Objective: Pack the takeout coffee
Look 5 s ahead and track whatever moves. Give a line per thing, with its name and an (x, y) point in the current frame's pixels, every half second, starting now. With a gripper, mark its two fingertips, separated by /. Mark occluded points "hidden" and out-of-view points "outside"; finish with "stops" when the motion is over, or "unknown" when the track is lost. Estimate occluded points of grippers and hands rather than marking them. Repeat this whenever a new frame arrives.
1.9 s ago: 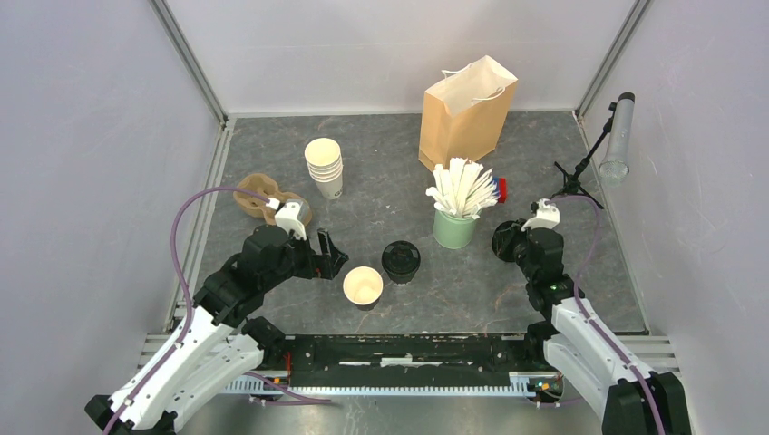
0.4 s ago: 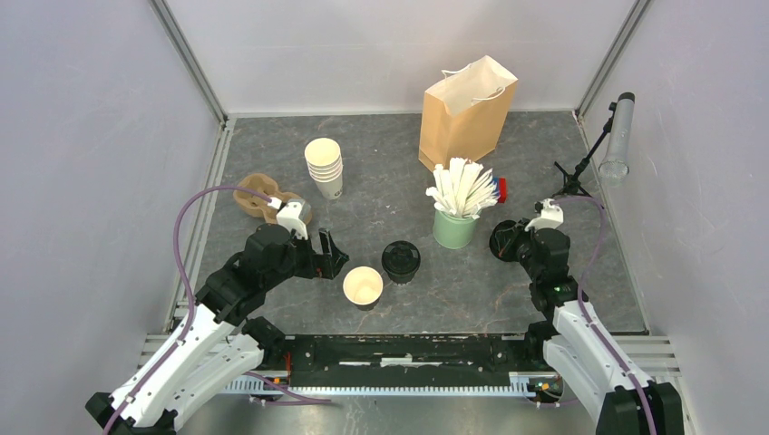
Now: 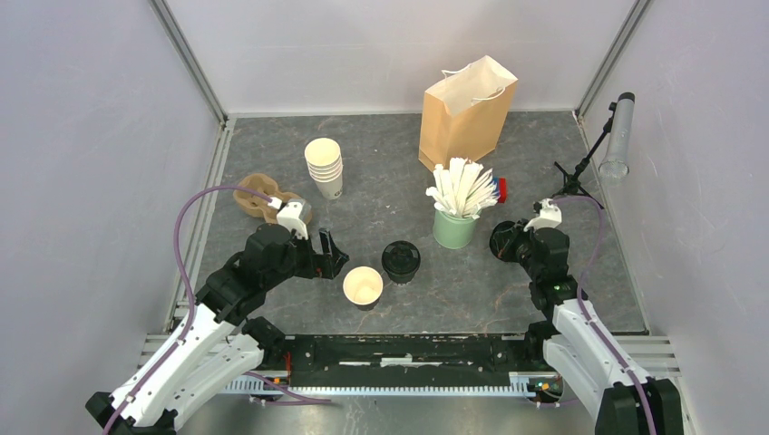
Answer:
silver microphone on black tripod stand: (601, 150) (601, 150) (601, 150) (601, 150) (601, 150) (601, 150) (601, 150) (601, 150) (601, 150) (601, 150) (618, 161)
robot's right gripper: (495, 234)/(495, 234) (496, 232)/(496, 232) (499, 226)/(502, 227) (493, 231)/(498, 232) (493, 232)/(497, 233) (495, 232)/(495, 232) (498, 228)/(498, 228) (511, 218)/(511, 218) (513, 228)/(513, 228) stops

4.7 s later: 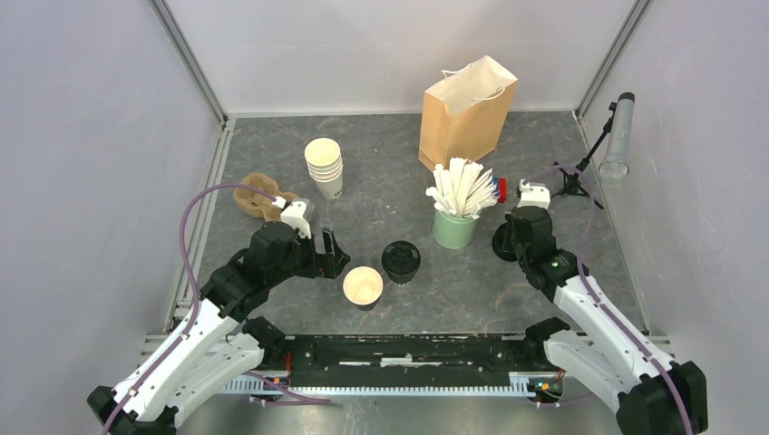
black coffee cup lid: (512, 240) (512, 240) (512, 240) (512, 240) (512, 240) (512, 240) (512, 240) (514, 238) (515, 236) (516, 210) (517, 175)
silver microphone on black tripod stand: (601, 150) (627, 167) (652, 183) (661, 196) (650, 220) (634, 250) stops
robot's right gripper: (511, 230)/(511, 230) (522, 226)/(528, 227) (536, 234)/(545, 238) (531, 235)/(541, 239) (530, 238)/(537, 241) (532, 238)/(535, 240) (531, 238)/(535, 240) (532, 239)/(534, 240) (534, 236)/(536, 237) (541, 227)/(542, 227) (562, 185)/(563, 186)

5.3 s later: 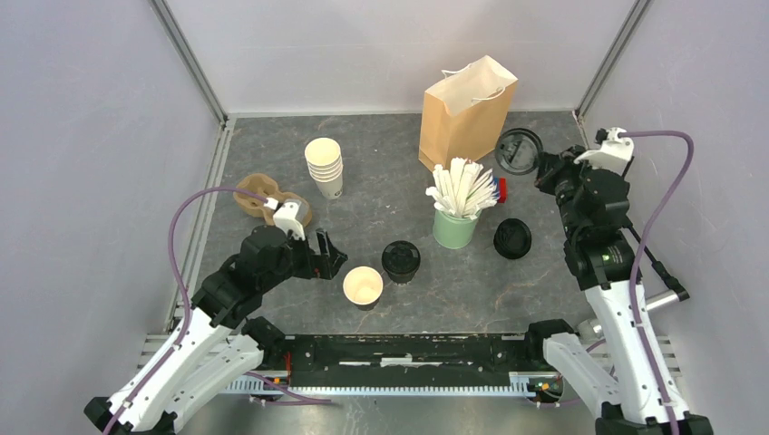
black coffee cup lid: (518, 150) (432, 199) (400, 223) (396, 224) (391, 231) (400, 228) (404, 230) (403, 234) (403, 238) stops
robot's left gripper: (316, 251)/(345, 255) (350, 213)/(372, 217) (366, 214)/(383, 216) (376, 220)/(376, 220) (374, 227)/(374, 227) (387, 221)/(387, 221) (392, 232)/(392, 232) (393, 239)/(393, 239) stops
robot's right gripper: (541, 153)/(541, 153) (451, 192)/(451, 192) (421, 211)/(421, 211) (416, 212)/(416, 212) (416, 210)/(439, 199) (428, 254)/(454, 214) (410, 270)/(428, 225) (400, 265)/(418, 221) (399, 266)/(418, 222) (396, 265)/(413, 221) (396, 258)/(413, 219)

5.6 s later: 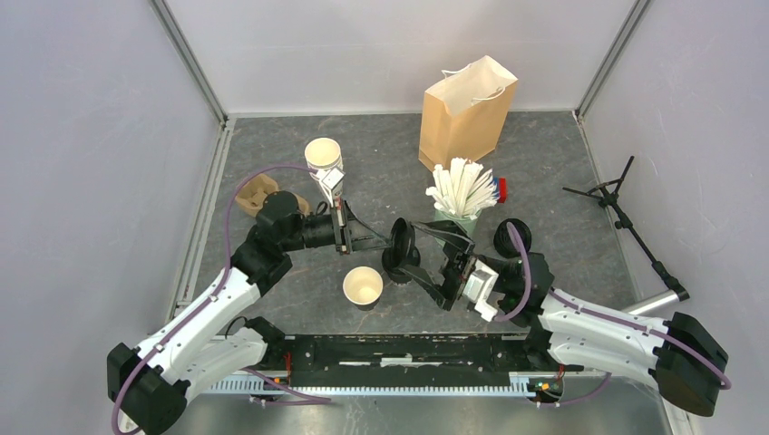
black coffee cup lid: (401, 242) (390, 245) (371, 260) (365, 281) (362, 282) (361, 282) (361, 283) (360, 283) (359, 282) (355, 282) (351, 297)
robot's left gripper: (391, 243)/(391, 243) (345, 220)/(368, 217) (304, 247)/(323, 233) (315, 261)/(331, 247) (326, 266)/(339, 253) (329, 267)/(340, 254) (332, 267)/(343, 255) (334, 271)/(345, 257) (337, 272)/(346, 260) (341, 263)/(342, 261) (344, 261)/(345, 260)
robot's right gripper: (395, 263)/(409, 225) (389, 265)/(398, 228) (371, 279)/(382, 247) (364, 294)/(375, 263) (359, 295)/(369, 265) (359, 294)/(368, 261) (363, 294)/(372, 261) (362, 297)/(370, 262) (362, 295)/(368, 265) (369, 293)/(376, 265) (379, 286)/(389, 255)

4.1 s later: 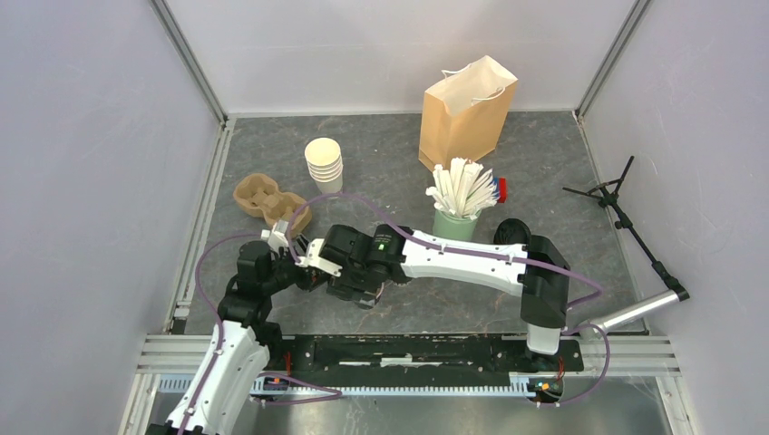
black coffee cup lid: (359, 282) (353, 281) (351, 308) (352, 344) (353, 342) (353, 341) (353, 341) (352, 338) (357, 324) (362, 309) (362, 307)
robot's left gripper: (337, 270)/(345, 259) (341, 263)/(343, 261) (346, 259)/(346, 258) (340, 263)/(347, 256) (311, 250)/(329, 240) (310, 252)/(328, 242) (311, 253)/(329, 243) (312, 253)/(330, 244) (320, 237)/(336, 251) (342, 266)/(345, 303) (346, 274)/(343, 315)
robot's right gripper: (364, 295)/(370, 267) (369, 292)/(377, 263) (384, 285)/(395, 254) (387, 300)/(398, 275) (397, 363)/(390, 335) (378, 362)/(371, 350) (365, 357)/(362, 354) (362, 357)/(362, 357) (366, 315)/(366, 315) (372, 314)/(372, 314) (373, 319)/(373, 319)

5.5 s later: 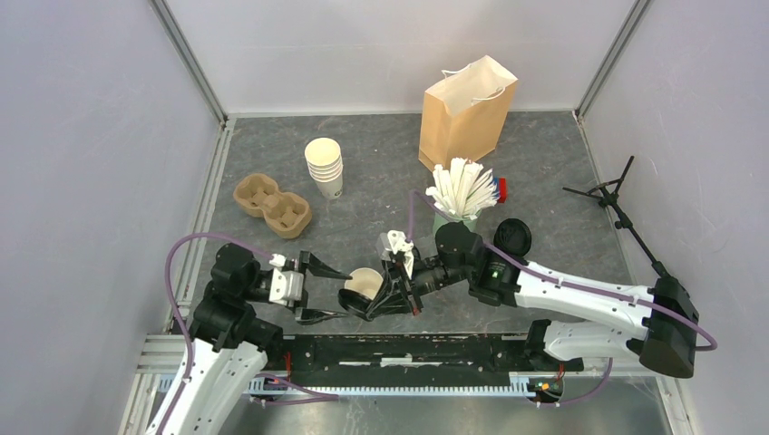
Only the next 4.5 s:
black coffee cup lid: (356, 303) (358, 298) (359, 266) (360, 265) (361, 267) (361, 269) (366, 275) (370, 282) hidden (363, 285)
robot's left gripper: (352, 279)/(349, 312) (354, 287)/(354, 294) (355, 257)/(356, 260) (356, 254)/(358, 256) (358, 257)/(360, 259) (358, 260)/(360, 262) (358, 262)/(361, 265) (340, 246)/(358, 251) (324, 256)/(345, 253) (329, 266)/(347, 260)
robot's right gripper: (367, 314)/(367, 314) (368, 298)/(368, 297) (388, 288)/(394, 245) (375, 295)/(378, 258) (364, 291)/(365, 252) (363, 293)/(362, 254) (363, 293)/(362, 255) (372, 303)/(372, 264) (367, 308)/(370, 269) (363, 301)/(369, 263)

